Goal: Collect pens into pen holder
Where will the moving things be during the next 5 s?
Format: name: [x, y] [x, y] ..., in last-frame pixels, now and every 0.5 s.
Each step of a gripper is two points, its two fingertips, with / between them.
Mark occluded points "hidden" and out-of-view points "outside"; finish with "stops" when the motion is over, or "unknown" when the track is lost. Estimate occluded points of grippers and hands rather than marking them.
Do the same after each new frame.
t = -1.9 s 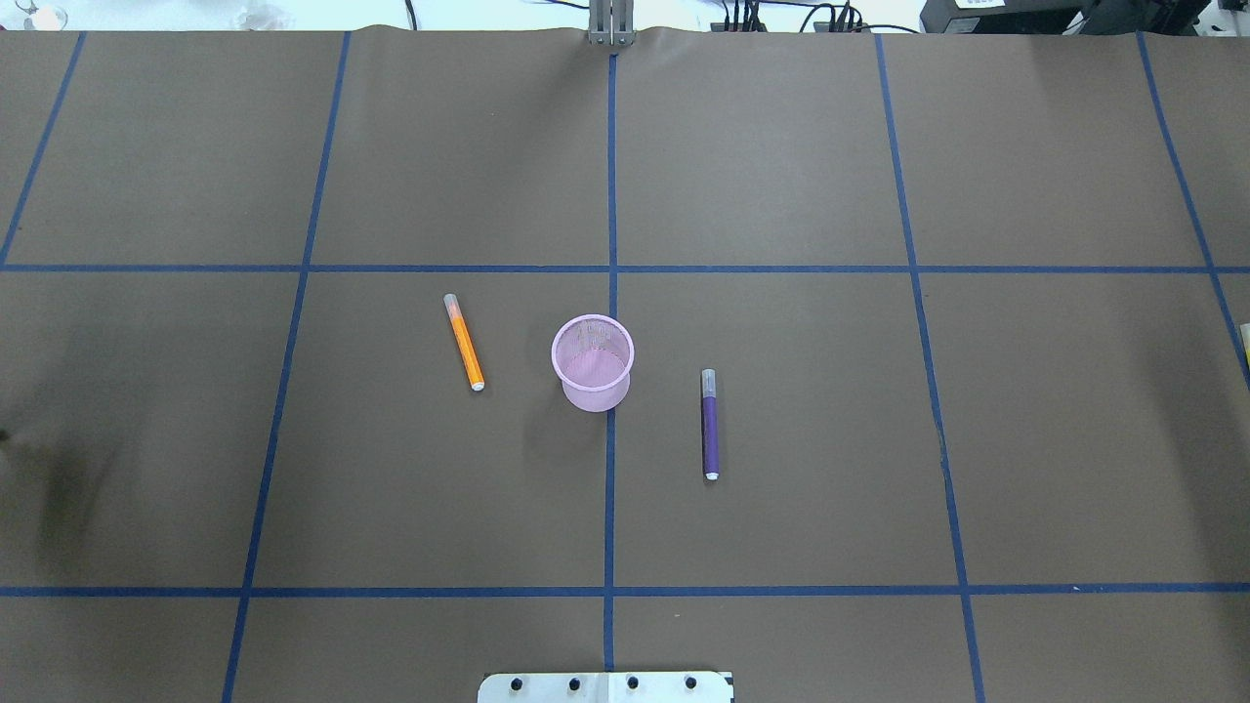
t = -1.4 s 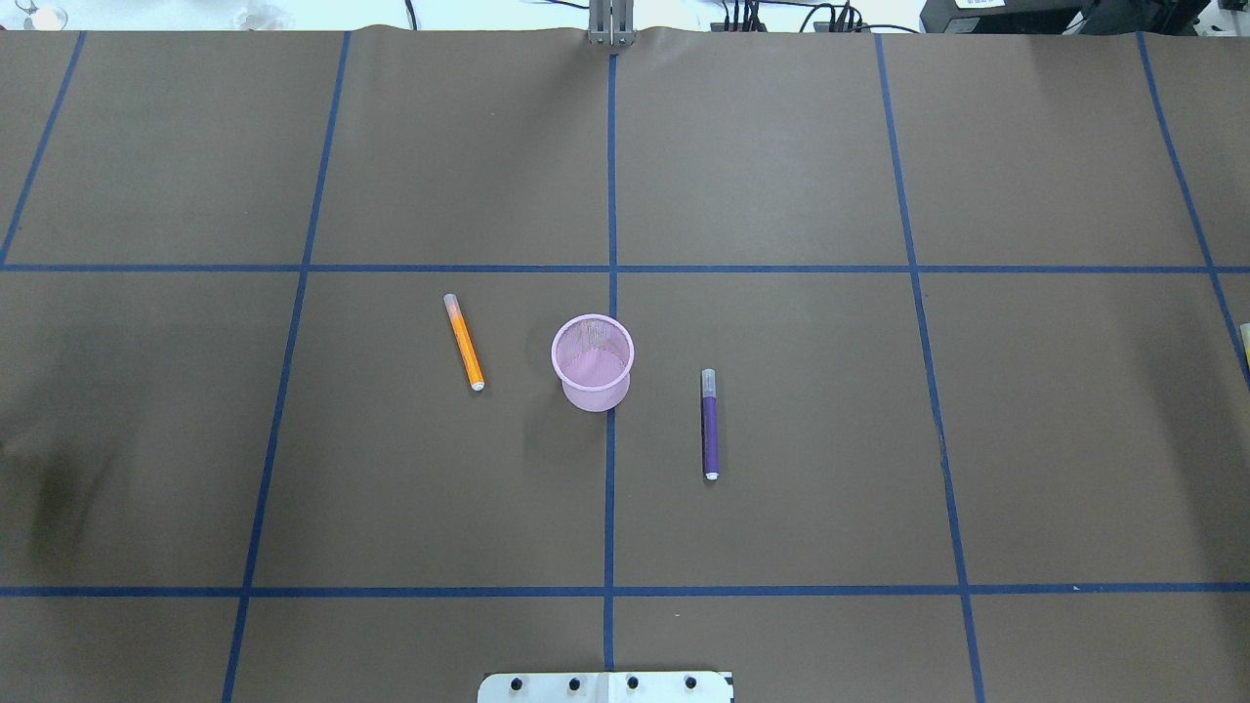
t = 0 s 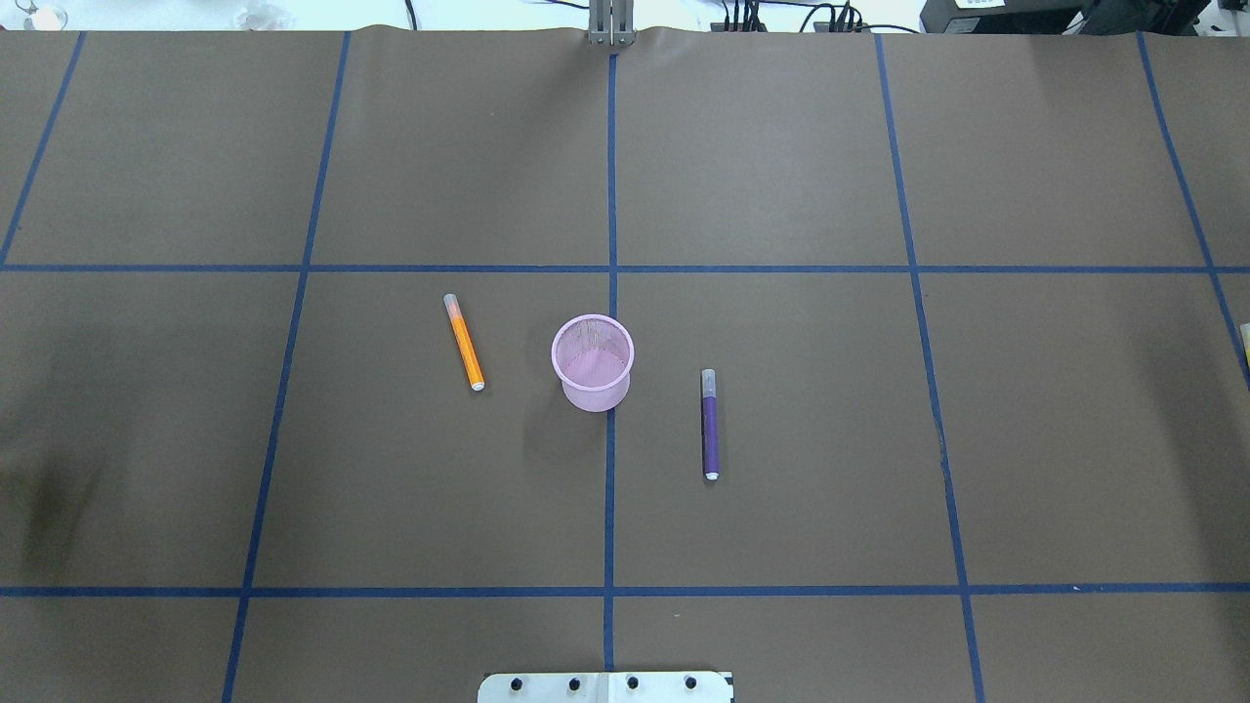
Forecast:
green pen: hidden hidden hidden hidden hidden [27, 390] [93, 278] [158, 166] [235, 118] [324, 145] [402, 175]
robot's left gripper: outside outside outside outside outside [32, 380]/[45, 375] [106, 252]/[118, 246] [152, 129]/[165, 121] [210, 74]/[224, 64] [295, 105]/[309, 96] [394, 167]/[409, 160]

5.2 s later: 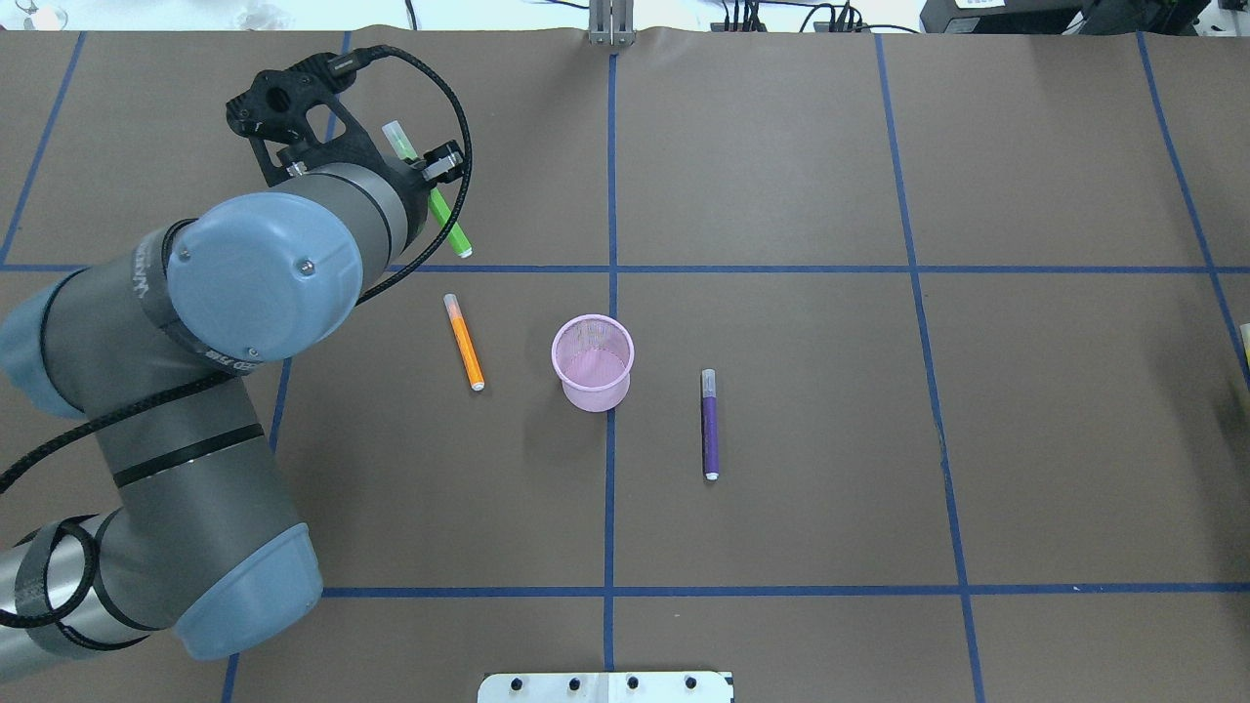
green pen: [428, 189] [442, 198] [445, 204] [447, 209] [447, 211] [447, 211] [447, 211] [454, 214] [493, 236] [533, 257] [573, 279]
robot's left gripper: [413, 176]/[428, 169] [429, 186]/[444, 179] [432, 193]/[447, 186] [432, 197]/[447, 190] [433, 198]/[447, 191] [433, 199]/[448, 192] [434, 199]/[449, 193] [437, 203]/[451, 196] [480, 221]/[494, 215] [526, 248]/[540, 244] [562, 262]/[578, 261]
robot's right gripper: outside [1246, 346]/outside [1237, 338]/outside [1228, 337]/outside [1217, 343]/outside [1226, 346]/outside [1235, 349]/outside [1235, 345]/[1247, 346] [1246, 313]/outside [1244, 278]/outside [1237, 262]/[1248, 264]

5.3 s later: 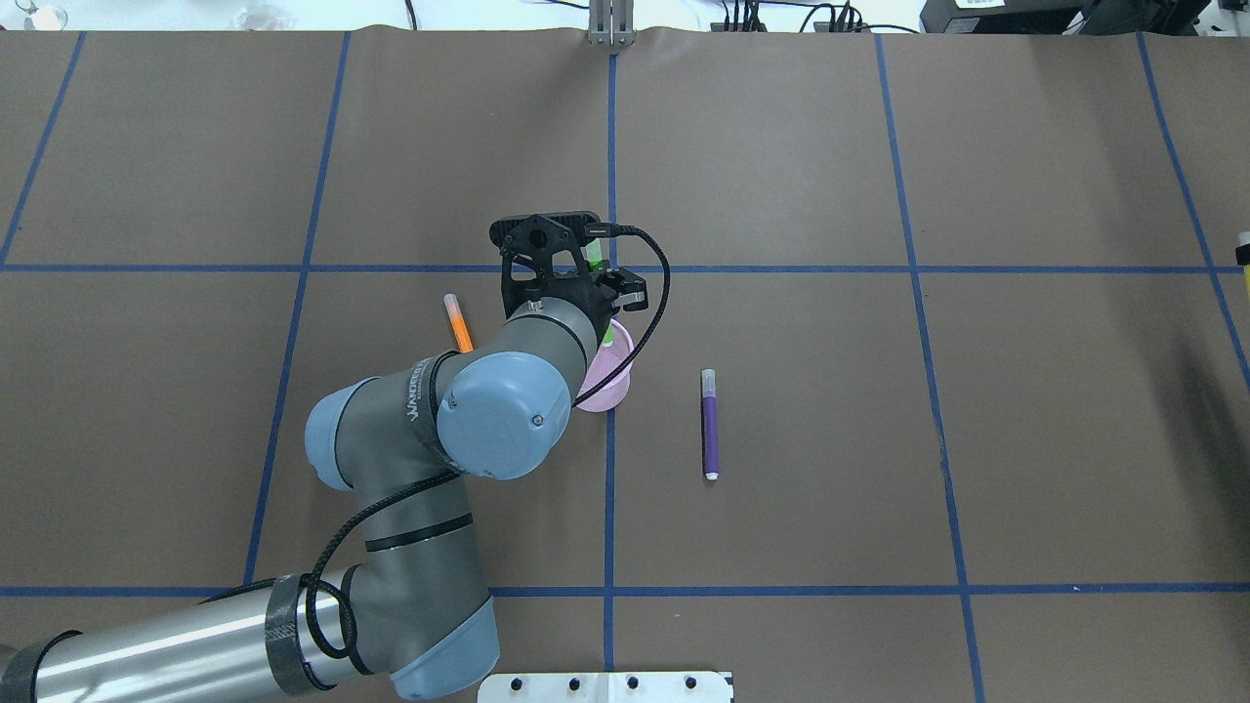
green pen: [600, 293] [607, 298] [603, 305] [588, 314] [599, 346] stops
yellow pen: [1248, 277] [1248, 277] [1248, 276] [1248, 275] [1246, 270] [1230, 219] [1196, 165] [1161, 147] [1115, 130] [1020, 142] [931, 162]
robot's left gripper: [592, 268]/[606, 268] [601, 270]/[616, 270] [599, 280]/[614, 280] [583, 290]/[597, 290] [571, 293]/[623, 293] [540, 298]/[622, 298] [451, 283]/[531, 273] [426, 295]/[497, 273] [425, 309]/[491, 286] [428, 315]/[491, 293] [429, 322]/[491, 301]
robot's right gripper: [1235, 260]/[1246, 261] [1234, 259]/[1246, 261] [1234, 258]/[1246, 259] [1234, 257]/[1245, 258] [1230, 243]/[1241, 244] [1209, 182]/[1221, 183] [1179, 125]/[1191, 126] [1153, 104]/[1165, 104] [1105, 86]/[1117, 86] [1009, 103]/[1020, 104] [924, 120]/[934, 122]

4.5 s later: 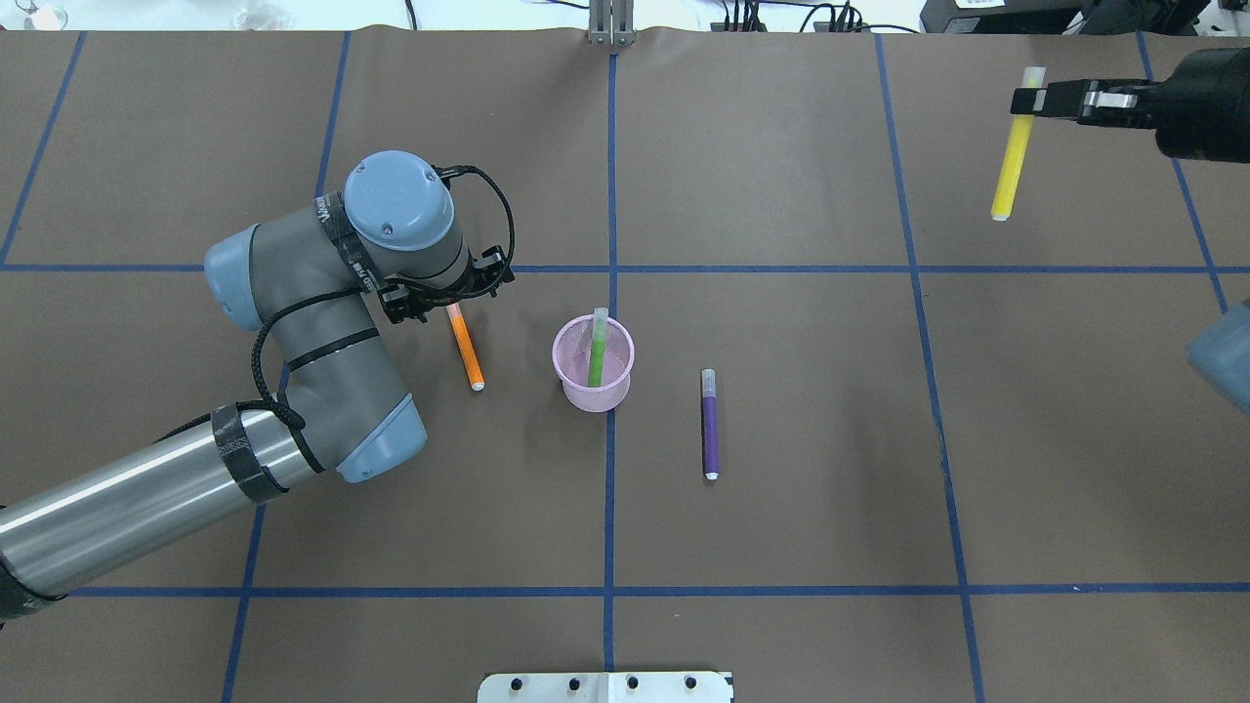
yellow pen: [1018, 143] [928, 162] [875, 181] [827, 199] [810, 205] [783, 207] [754, 209] [682, 218] [645, 248] [627, 289] [613, 310]
orange pen: [465, 342] [465, 342] [465, 342] [465, 342] [465, 342] [461, 323] [457, 303] [438, 261] [428, 249] stops
robot's left gripper: [428, 316]/[491, 293] [430, 323]/[491, 301] [439, 327]/[490, 310] [447, 327]/[482, 315] [448, 328]/[472, 320] [452, 327]/[465, 323] [448, 290]/[461, 286] [428, 248]/[441, 243] [420, 237]/[433, 231] stops
robot's right gripper: [1006, 104]/[1017, 105] [922, 120]/[933, 123] [870, 137]/[881, 140] [826, 157]/[838, 159] [808, 163]/[819, 165] [790, 155]/[802, 157] [754, 167]/[766, 169] [676, 178]/[690, 179] [639, 209]/[653, 210] [622, 258]/[636, 259] [600, 275]/[615, 275]

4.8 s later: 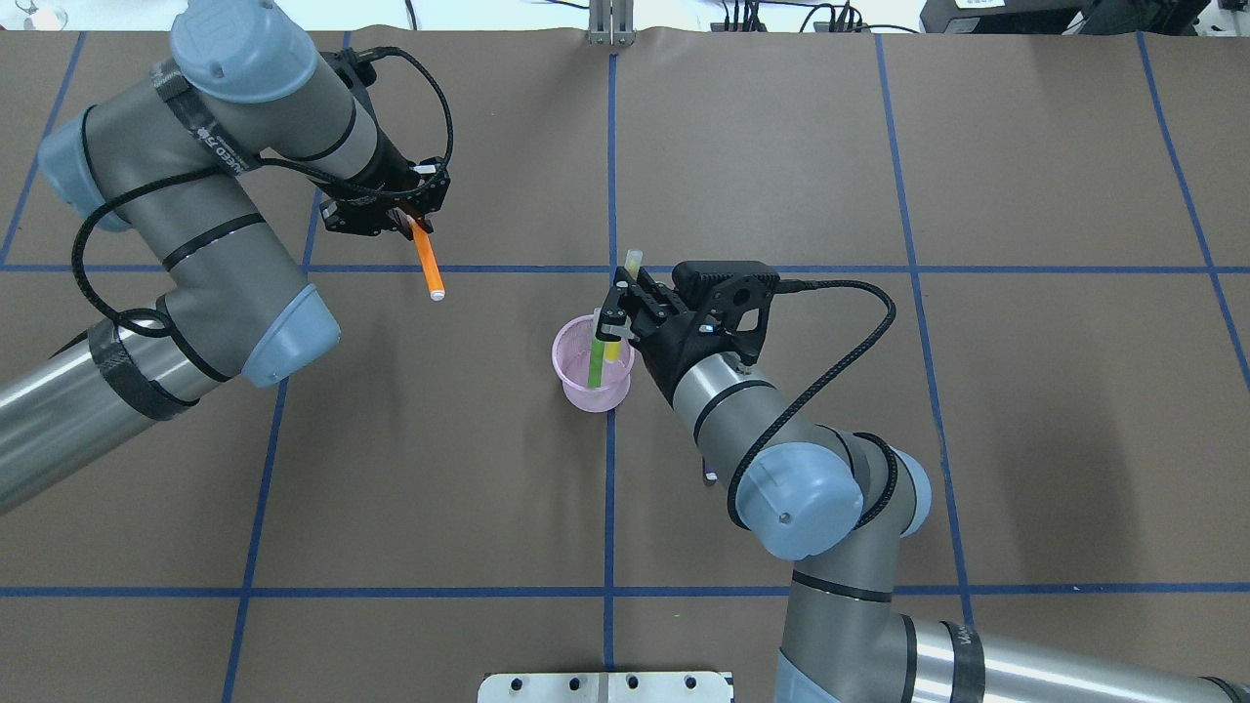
yellow pen: [621, 307] [603, 316] [600, 344] stops
orange pen: [422, 246] [422, 246] [428, 236] [430, 209] [453, 207] [500, 232] [550, 260] [576, 270] [572, 266] [573, 272] [578, 285]
robot's left gripper: [416, 234]/[429, 228] [415, 234]/[428, 229] [420, 227]/[433, 222] [423, 186]/[437, 182] [442, 174]/[455, 172] [530, 245]/[543, 243] [556, 256]/[570, 254] [571, 240]/[584, 238] [564, 232]/[577, 230] [567, 249]/[579, 247] [573, 273]/[586, 272]
robot's right gripper: [615, 273]/[629, 273] [594, 283]/[609, 283] [575, 281]/[628, 280] [567, 281]/[647, 279] [626, 286]/[702, 288] [691, 297]/[767, 307] [698, 324]/[771, 342] [691, 332]/[764, 352] [683, 331]/[755, 351] [678, 331]/[751, 352] [674, 336]/[746, 359]

